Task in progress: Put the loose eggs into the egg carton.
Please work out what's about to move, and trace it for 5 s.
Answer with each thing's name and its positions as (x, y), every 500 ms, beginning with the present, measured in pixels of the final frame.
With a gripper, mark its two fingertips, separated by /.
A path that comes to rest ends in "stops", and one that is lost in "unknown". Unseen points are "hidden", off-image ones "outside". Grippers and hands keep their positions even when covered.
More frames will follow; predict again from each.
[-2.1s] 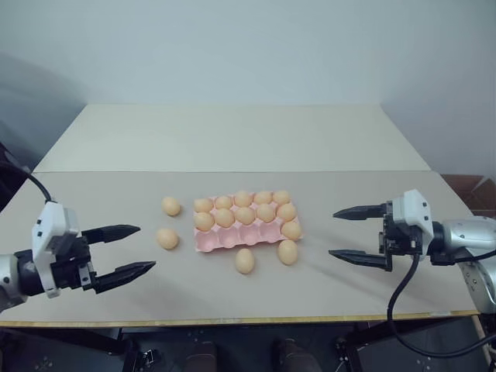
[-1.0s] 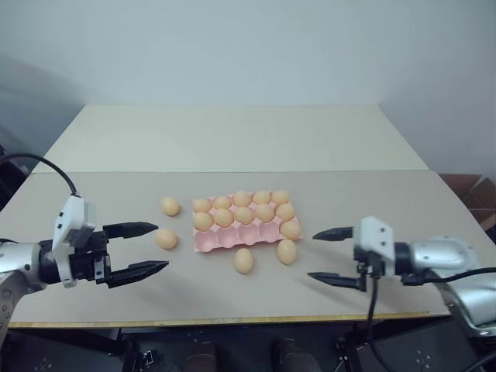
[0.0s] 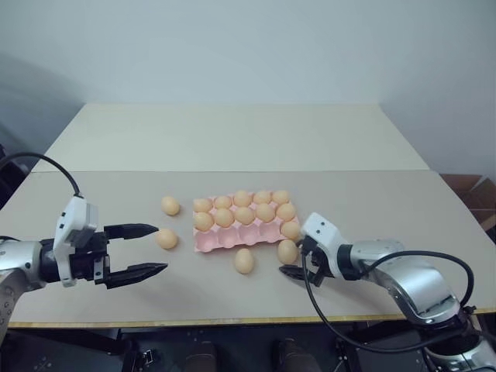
brown egg: (288, 252) (286, 245) (275, 221) (265, 229) (264, 229) (264, 229) (264, 229) (264, 229) (264, 229) (264, 229) hidden
brown egg: (245, 261) (244, 261) (239, 261) (239, 261) (239, 261) (239, 261) (239, 261) (239, 261) (239, 262) (239, 246) (240, 225)
left gripper: (160, 229)/(168, 265) (159, 232)/(168, 268) (157, 230)/(168, 266) (153, 229)/(164, 264) (136, 231)/(149, 264) (136, 229)/(149, 263) (136, 228)/(149, 262) (138, 227)/(149, 263) (139, 231)/(149, 267) (142, 227)/(153, 263) (140, 212)/(155, 245)
right gripper: (295, 243)/(278, 268) (292, 236)/(277, 253) (281, 208)/(267, 228) (287, 204)/(273, 232) (326, 213)/(320, 248) (305, 220)/(299, 258) (283, 227)/(278, 268) (247, 239)/(247, 279) (229, 249)/(232, 282) (231, 235)/(230, 258) (246, 206)/(241, 231)

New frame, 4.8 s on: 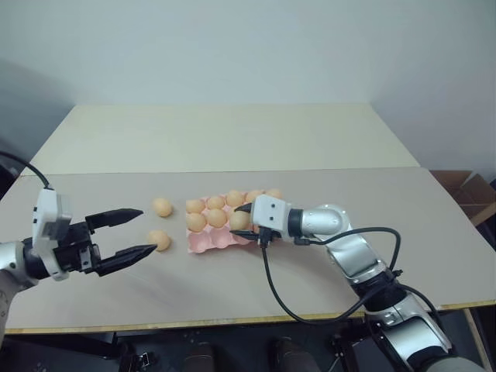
brown egg: (239, 222) (241, 229) (243, 233) stops
brown egg: (160, 240) (160, 240) (160, 240) (160, 240) (166, 237) (187, 229) (208, 222) (219, 229) (221, 236) stops
left gripper: (144, 212)/(158, 246) (134, 212)/(150, 243) (119, 213)/(136, 242) (122, 218)/(139, 246) (142, 218)/(159, 244) (177, 214)/(189, 237) (212, 211)/(219, 231) (223, 208)/(229, 233) (180, 198)/(191, 228) (124, 214)/(144, 240) (138, 209)/(157, 229)
right gripper: (233, 210)/(229, 231) (265, 201)/(257, 230) (305, 198)/(296, 232) (329, 202)/(320, 236) (340, 204)/(332, 239) (338, 203)/(330, 239) (337, 202)/(328, 239) (336, 203)/(327, 240) (335, 200)/(325, 236) (331, 196)/(321, 231) (328, 198)/(318, 234)

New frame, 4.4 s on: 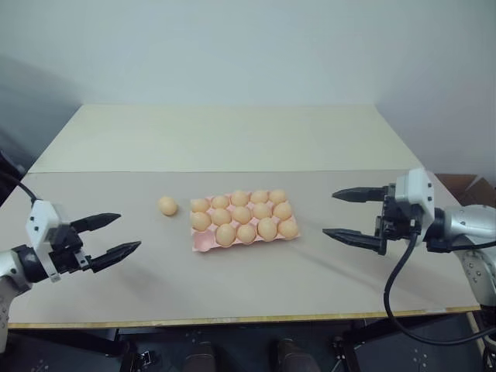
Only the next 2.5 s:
brown egg: (167, 205) (166, 205) (165, 205) (163, 204) (179, 214) (197, 232)
left gripper: (122, 215)/(142, 242) (136, 210)/(155, 231) (149, 205)/(167, 220) (159, 200)/(176, 209) (177, 207)/(189, 221) (195, 214)/(205, 237)
right gripper: (332, 195)/(322, 230) (329, 197)/(319, 233) (326, 199)/(316, 236) (324, 201)/(314, 238) stops

